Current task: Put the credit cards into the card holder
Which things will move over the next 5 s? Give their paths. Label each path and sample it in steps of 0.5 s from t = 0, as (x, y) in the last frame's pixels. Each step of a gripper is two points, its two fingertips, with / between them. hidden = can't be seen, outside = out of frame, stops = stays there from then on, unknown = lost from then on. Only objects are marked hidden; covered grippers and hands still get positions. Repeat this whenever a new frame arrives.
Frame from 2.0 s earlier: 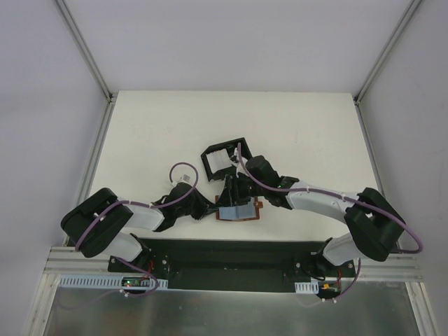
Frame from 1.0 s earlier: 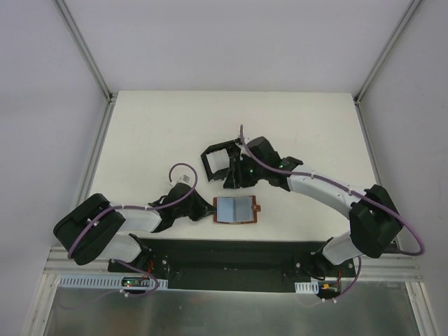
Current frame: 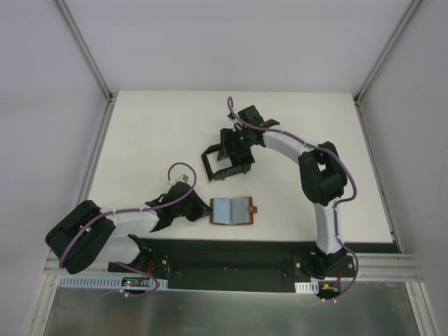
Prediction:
black bin with card stack: (227, 160) (227, 161) (226, 161) (225, 161) (224, 161) (222, 161) (221, 162) (220, 162) (218, 162) (214, 162) (214, 162)
black credit card: hidden hidden hidden hidden hidden hidden hidden hidden hidden (221, 155) (224, 146)
robot's right gripper: (219, 159)/(232, 159) (220, 159)/(229, 160) (223, 160)/(228, 160) (224, 160)/(227, 160) (226, 157)/(227, 157) (230, 156)/(235, 155) (217, 154)/(227, 153) (211, 162)/(223, 162) (213, 161)/(220, 160) (217, 157)/(218, 157) (225, 145)/(225, 145)

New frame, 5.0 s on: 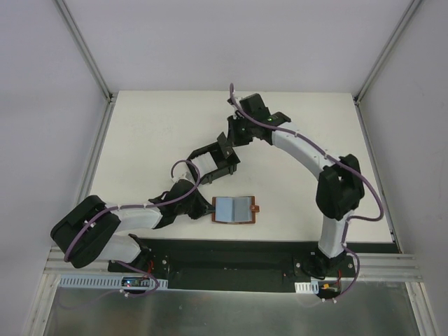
black credit card: (225, 145) (241, 180) (237, 205) (236, 209) (235, 210) (235, 211) (235, 212) (231, 212) (226, 213) (226, 213) (222, 213)
robot's right gripper: (226, 145)/(226, 145) (242, 180)/(242, 180) (239, 206)/(239, 206) (237, 210)/(237, 210) (238, 212)/(238, 212) (236, 212)/(236, 212) (236, 213)/(236, 213) (232, 214)/(232, 214) (227, 214)/(228, 215) (229, 209)/(236, 211) (222, 209)/(229, 210)

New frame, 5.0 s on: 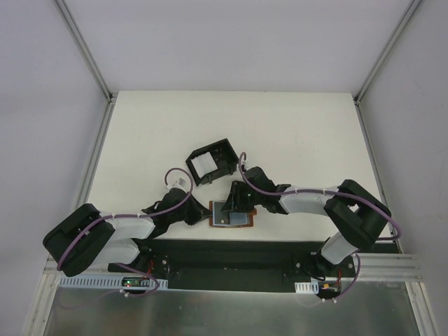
robot's left gripper: (210, 213)/(210, 213) (209, 213)/(209, 213) (205, 213)/(205, 213) (204, 214)/(204, 214) (206, 210)/(206, 210) (223, 204)/(223, 204) (217, 209)/(217, 209) (208, 216)/(208, 216) stops
robot's right gripper: (222, 209)/(228, 210) (220, 209)/(226, 210) (235, 212)/(241, 212) (243, 208)/(245, 208) (227, 213)/(229, 213) (231, 213)/(233, 213) (251, 200)/(253, 201) (240, 213)/(244, 214) (234, 215)/(238, 215) (217, 213)/(222, 213) (221, 198)/(228, 198)

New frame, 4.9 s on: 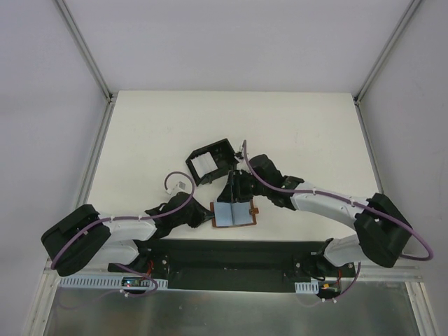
black bin with card stack: (213, 162) (213, 162) (213, 162) (213, 162) (213, 162) (213, 162) (213, 162) (225, 162) (234, 163) stops
robot's right gripper: (218, 200)/(224, 199) (238, 210)/(246, 210) (237, 213)/(245, 213) (223, 215)/(230, 214) (204, 210)/(211, 209) (211, 169)/(222, 167) (218, 158)/(229, 157) (233, 161)/(244, 159) (237, 163)/(250, 162) (231, 159)/(244, 158) (231, 160)/(243, 159)

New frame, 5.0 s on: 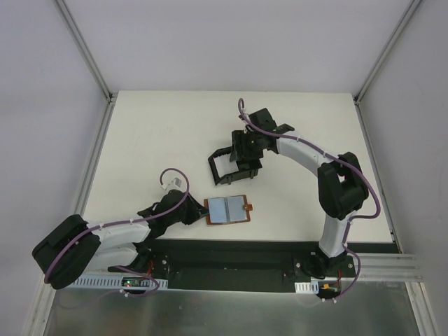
black credit card: hidden hidden hidden hidden hidden hidden (233, 162) (236, 158) (239, 149) (241, 187) (234, 203)
robot's right gripper: (231, 160)/(244, 159) (230, 160)/(243, 159) (229, 161)/(242, 161) (229, 161)/(241, 160) (224, 165)/(237, 164) (225, 164)/(234, 164) (227, 162)/(232, 162) (234, 157)/(234, 157) (241, 149)/(241, 149) (243, 186)/(243, 186) (236, 203)/(236, 203)

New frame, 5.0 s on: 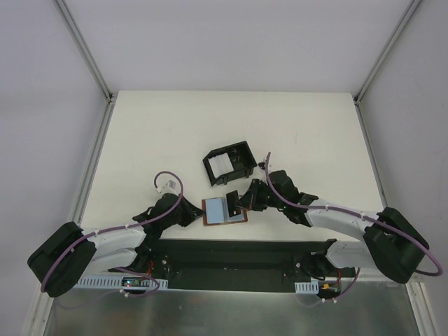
black credit card: (233, 204) (230, 208) (226, 209) (227, 210) (225, 210) (223, 210) (221, 209) (222, 209) (221, 209) (216, 211) (215, 211)
robot's right gripper: (235, 204)/(235, 204) (231, 208)/(231, 208) (228, 209)/(228, 209) (231, 211)/(231, 211) (228, 210)/(228, 210) (229, 207)/(229, 207) (224, 208)/(224, 208) (218, 208)/(224, 209) (219, 206)/(227, 207) (214, 210)/(221, 210) (214, 210)/(222, 210)

